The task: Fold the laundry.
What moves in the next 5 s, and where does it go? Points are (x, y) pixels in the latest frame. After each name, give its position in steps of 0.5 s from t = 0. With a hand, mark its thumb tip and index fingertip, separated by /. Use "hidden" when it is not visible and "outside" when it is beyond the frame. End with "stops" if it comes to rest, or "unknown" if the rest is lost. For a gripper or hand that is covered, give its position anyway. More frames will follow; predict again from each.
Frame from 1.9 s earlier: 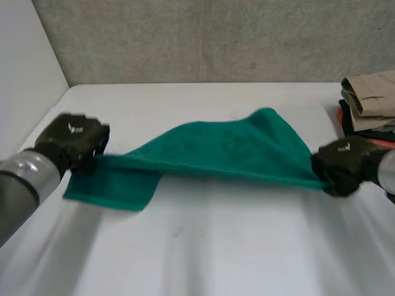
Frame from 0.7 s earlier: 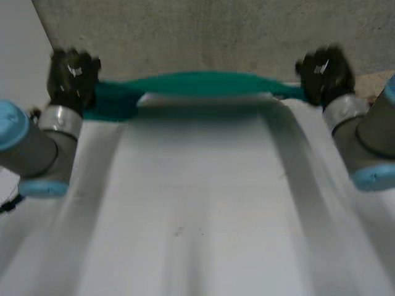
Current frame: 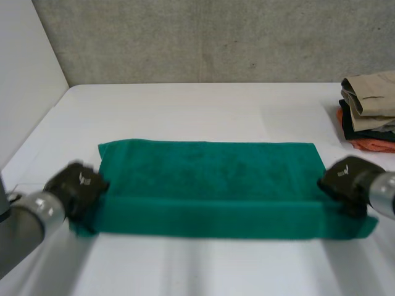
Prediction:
green towel: (217, 189) (213, 114) (202, 42) (205, 159) (205, 160) (204, 160) (204, 160) (204, 160) (204, 160) (204, 160) (238, 165)
left robot hand: (99, 201)/(107, 189) (111, 73)/(116, 59) (85, 44)/(90, 30) (114, 187)/(120, 176) (121, 165)/(131, 145) (128, 144)/(141, 114) (105, 148)/(124, 99) (107, 162)/(121, 112) (84, 132)/(93, 93) (99, 144)/(108, 97) (99, 146)/(110, 93)
right robot hand: (333, 200)/(320, 186) (311, 68)/(303, 52) (323, 42)/(314, 26) (307, 192)/(295, 178) (303, 168)/(291, 145) (300, 143)/(287, 112) (311, 170)/(298, 121) (315, 184)/(302, 146) (313, 191)/(300, 151) (315, 183)/(306, 153) (367, 176)/(359, 158)

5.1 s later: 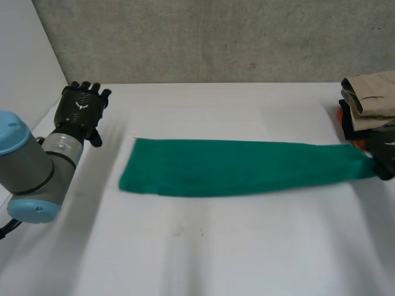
green towel: (247, 166) (224, 163) (210, 171) (212, 173) (224, 173) (219, 177) (217, 178) (217, 178) (217, 178) (211, 163) (255, 100)
left robot hand: (98, 145)/(109, 92) (96, 142)/(105, 83) (128, 147)/(143, 88) (164, 161)/(181, 103) (157, 160)/(174, 101) (186, 150)/(200, 88) (189, 195)/(203, 142) (181, 155)/(206, 92) (201, 164)/(244, 92) (201, 165)/(244, 92) (195, 157)/(236, 82)
right robot hand: (380, 175)/(372, 159) (228, 142)/(213, 129) (217, 161)/(194, 118) (248, 186)/(234, 145) (234, 165)/(221, 145) (244, 158)/(237, 108) (245, 190)/(233, 146) (256, 177)/(240, 123) (229, 221)/(212, 169) (223, 186)/(209, 154) (265, 93)/(253, 65)

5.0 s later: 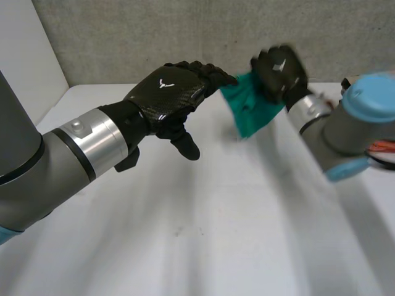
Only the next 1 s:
green towel: (255, 100) (318, 88) (381, 77)
robot's right hand: (275, 78) outside outside

